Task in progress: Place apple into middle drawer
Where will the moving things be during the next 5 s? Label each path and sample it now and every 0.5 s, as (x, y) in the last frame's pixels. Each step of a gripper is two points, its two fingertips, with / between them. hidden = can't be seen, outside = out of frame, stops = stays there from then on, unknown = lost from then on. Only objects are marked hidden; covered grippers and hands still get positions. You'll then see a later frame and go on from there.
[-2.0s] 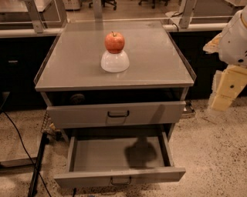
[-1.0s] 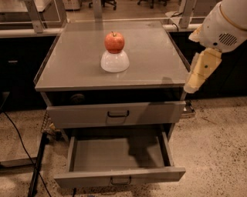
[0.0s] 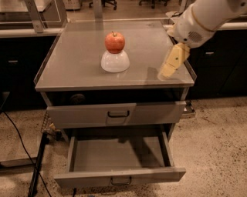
red apple: (115, 43) (115, 43) (115, 43) (115, 43) (115, 43) (115, 43) (115, 43) (114, 43) (113, 43) (113, 42) (116, 37)
gripper with yellow fingers: (161, 78)/(160, 70) (146, 69)/(144, 61) (134, 60)/(133, 52) (126, 57)/(125, 47) (121, 54)/(120, 44) (111, 55)/(110, 44) (105, 55)/(106, 44) (106, 52)/(107, 44) (106, 51)/(108, 44) (106, 50)/(107, 42) (110, 45)/(110, 38)

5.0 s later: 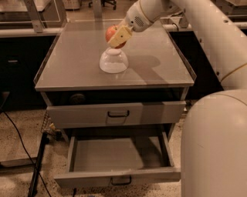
red apple: (116, 37) (129, 37) (145, 49) (145, 55) (143, 72) (139, 93) (129, 116) (130, 122) (131, 129) (131, 137) (129, 143)
gripper with yellow fingers: (110, 45)/(110, 38) (122, 47)/(121, 38) (138, 59)/(137, 49) (137, 65)/(137, 55) (136, 83)/(136, 70) (132, 105)/(133, 90) (121, 129)/(124, 109) (123, 135)/(125, 115) (124, 141)/(126, 123) (124, 148)/(126, 131) (122, 154)/(124, 137)

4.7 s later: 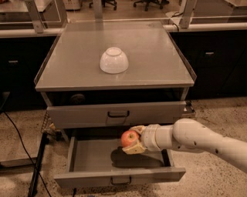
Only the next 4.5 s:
red apple: (130, 140) (128, 145) (125, 148) (123, 148) (120, 149) (117, 149) (113, 152) (109, 154) stops
gripper with yellow fingers: (124, 150)/(126, 133) (122, 156)/(124, 139) (119, 158)/(121, 141) (117, 158)/(118, 142) (115, 158)/(116, 143) (112, 159)/(113, 144) (109, 161)/(109, 145) (105, 163)/(106, 147) stops

